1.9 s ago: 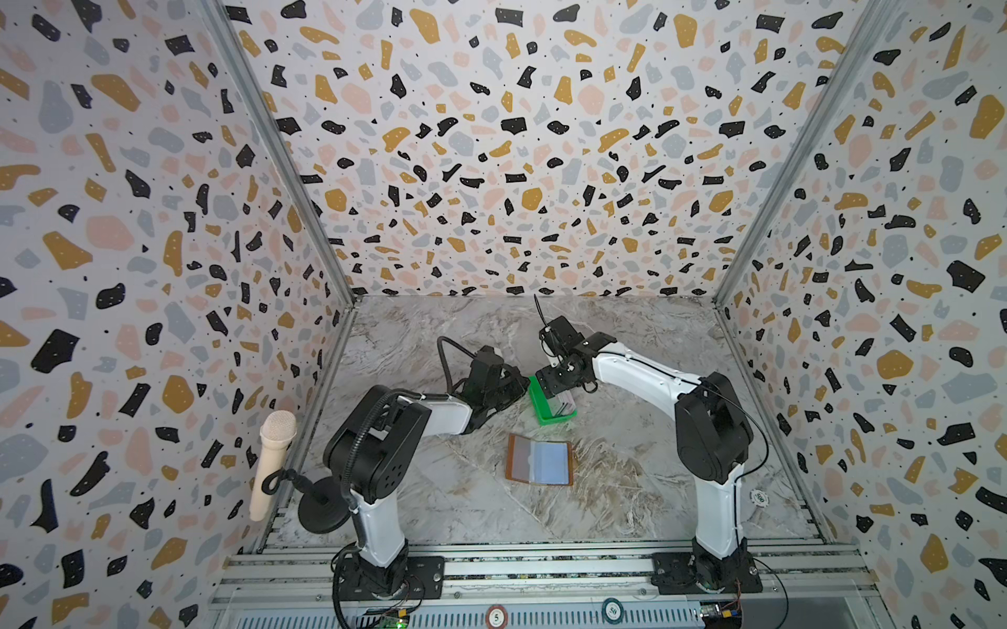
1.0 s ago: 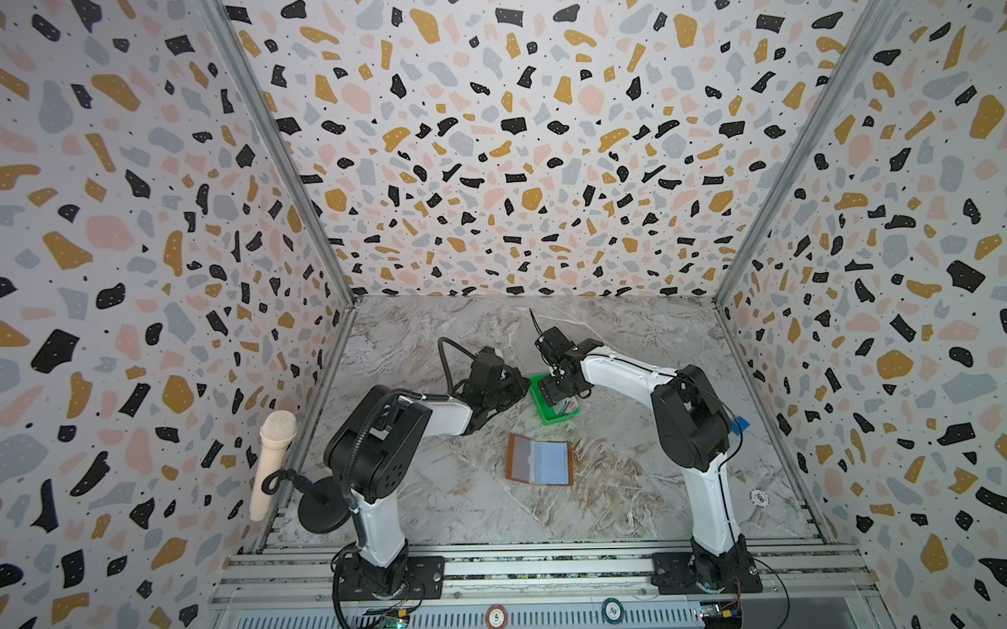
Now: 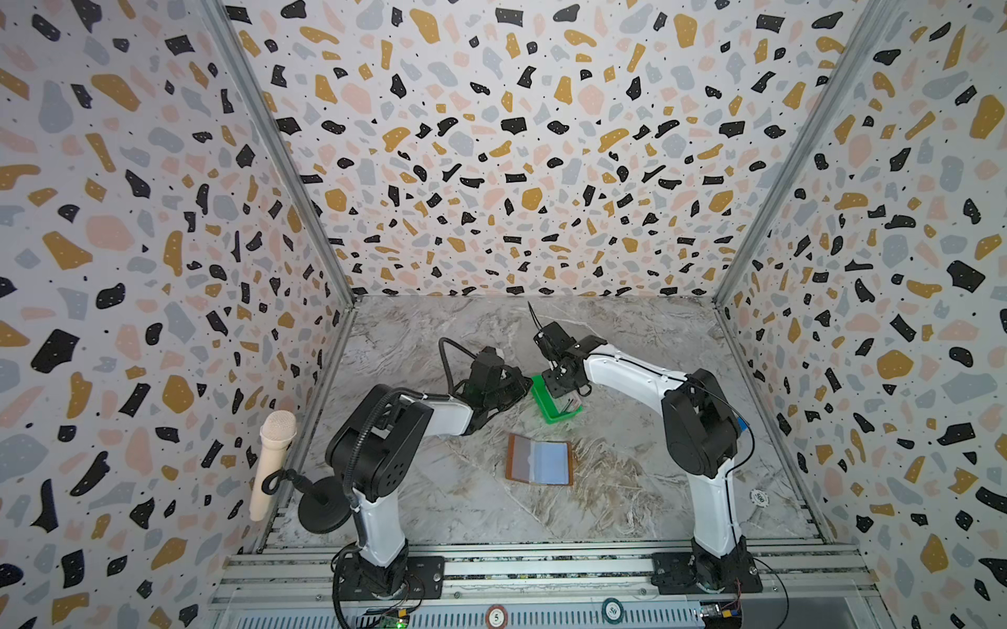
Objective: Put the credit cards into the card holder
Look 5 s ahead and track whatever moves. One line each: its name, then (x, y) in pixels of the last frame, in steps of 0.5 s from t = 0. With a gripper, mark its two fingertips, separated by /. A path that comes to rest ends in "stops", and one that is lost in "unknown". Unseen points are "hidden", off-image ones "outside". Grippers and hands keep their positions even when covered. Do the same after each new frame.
pale pink credit card: (562, 395) (564, 394) (570, 391) (572, 380) (566, 355) (557, 345) (550, 346) stops
robot's left gripper: (531, 381)/(531, 381) (531, 382)/(531, 382) (532, 386)/(532, 386) (531, 382)/(531, 382) (527, 354)/(530, 350) (529, 345)/(529, 341) (528, 342)/(528, 339) (528, 340)/(528, 340) (528, 347)/(528, 347) (530, 349)/(530, 349) (523, 344)/(523, 342)
robot's right gripper: (555, 384)/(571, 378) (557, 380)/(560, 379) (562, 381)/(562, 381) (563, 372)/(563, 372) (564, 342)/(564, 342) (555, 347)/(556, 347) (547, 346)/(548, 346) (546, 347)/(546, 347) (553, 353)/(554, 353) (556, 356)/(556, 356) (547, 354)/(548, 354)

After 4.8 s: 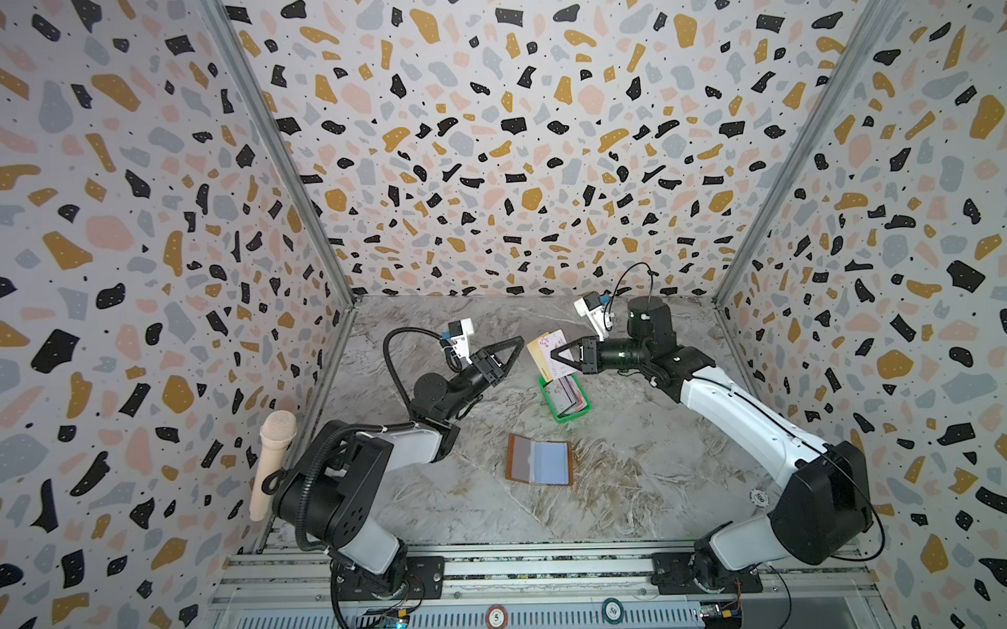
yellow credit card: (548, 357) (541, 348) (527, 350) (524, 351) (524, 352) (524, 352) (522, 353) (514, 356) (506, 367) (505, 376) (511, 382)
pale pink credit card: (552, 354) (546, 345) (533, 347) (531, 348) (532, 348) (535, 347) (544, 344) (562, 345) (564, 386) (568, 392) hidden
robot's left gripper: (523, 343)/(523, 341) (522, 345)/(522, 343) (523, 345)/(522, 343) (522, 343)/(522, 343) (522, 343)/(522, 343) (524, 345)/(524, 345) (523, 344)/(523, 344) (511, 349)/(511, 349) (503, 359)/(503, 359) (503, 368)/(503, 368) (508, 374)/(508, 374)
robot's right gripper: (553, 356)/(553, 356) (546, 345)/(547, 345) (530, 347)/(531, 347) (532, 349)/(534, 349) (543, 348)/(544, 348) (549, 349)/(549, 349) (552, 346)/(552, 346) (578, 342)/(578, 342) (567, 382)/(567, 382) (560, 394)/(568, 393) (548, 367)/(557, 360)

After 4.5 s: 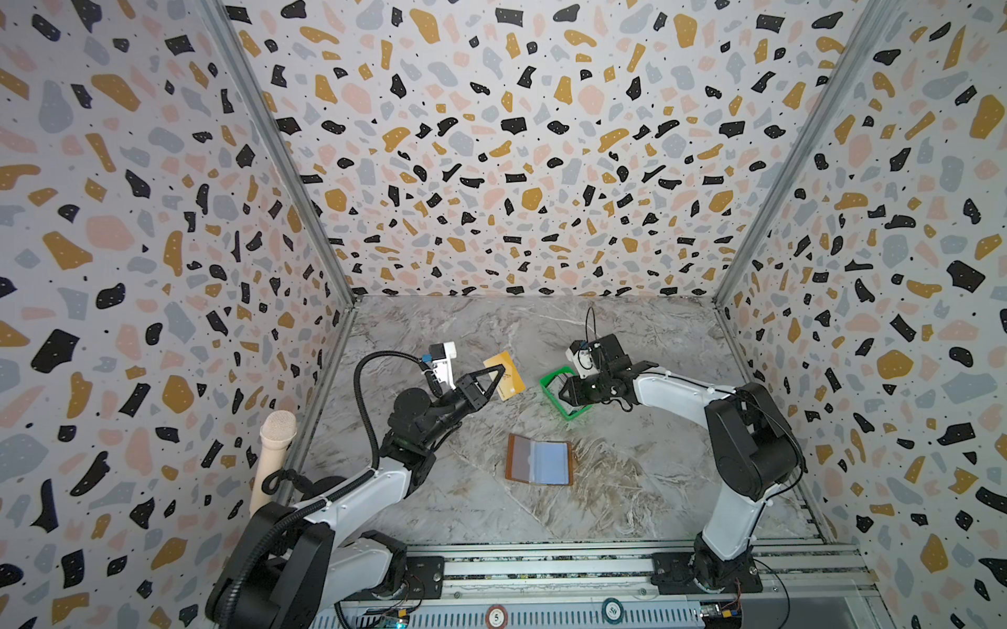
yellow credit card: (505, 376) (511, 382) (516, 388) (519, 393) (522, 399) (530, 413) (538, 426) (544, 440) (547, 442) stops
robot's left gripper: (503, 368)/(503, 368) (508, 374)/(508, 374) (515, 381)/(515, 381) (519, 386)/(519, 386) (520, 389)/(520, 389) (506, 403)/(511, 401) (509, 438)/(512, 437) (508, 452)/(510, 452) (508, 460)/(508, 460) (506, 452)/(511, 451) (519, 463)/(519, 463)
robot's right gripper: (560, 394)/(568, 393) (548, 367)/(557, 360) (533, 393)/(535, 385) (528, 395)/(528, 390) (528, 394)/(528, 393) (551, 406)/(551, 406) (550, 430)/(550, 430) (549, 437)/(549, 437) stops

